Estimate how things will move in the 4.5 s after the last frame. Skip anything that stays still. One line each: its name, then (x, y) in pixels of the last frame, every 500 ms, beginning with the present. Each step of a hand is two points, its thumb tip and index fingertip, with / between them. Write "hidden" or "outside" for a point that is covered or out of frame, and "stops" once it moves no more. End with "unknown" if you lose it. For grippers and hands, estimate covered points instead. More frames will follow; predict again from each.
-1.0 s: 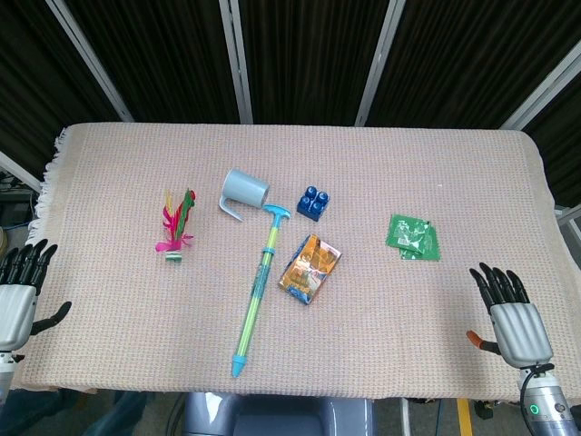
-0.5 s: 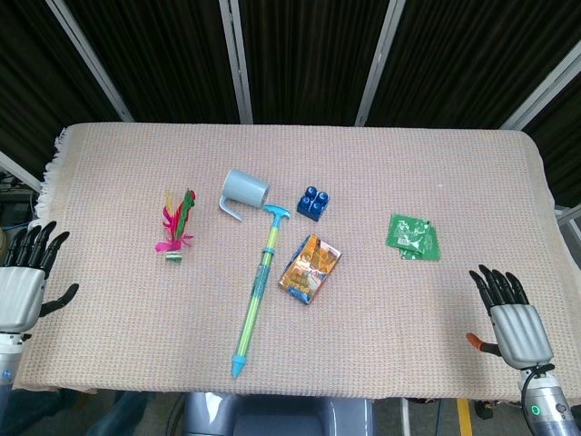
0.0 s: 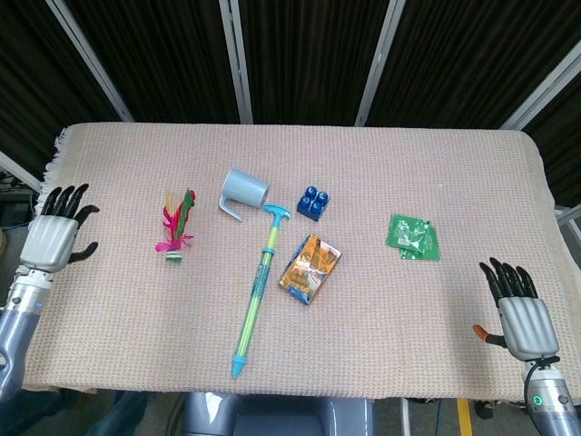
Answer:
colorful feather shuttlecock: (176, 227) (176, 227) (176, 227) (176, 227) (175, 227) (177, 219) (196, 219) (196, 239) (195, 245) (195, 245)
left robot hand: (96, 243)/(98, 210) (143, 223)/(145, 197) (152, 221)/(155, 194) (167, 220)/(171, 196) (167, 214)/(169, 206) (164, 208)/(165, 200) (181, 211)/(182, 203) (185, 234)/(188, 226) (166, 261)/(167, 238) (110, 295)/(98, 241)
right robot hand: (474, 326)/(480, 263) (478, 322)/(487, 259) (482, 320)/(492, 257) (483, 317)/(495, 255) (485, 314)/(497, 253) (482, 316)/(493, 254) (481, 320)/(494, 256) stops

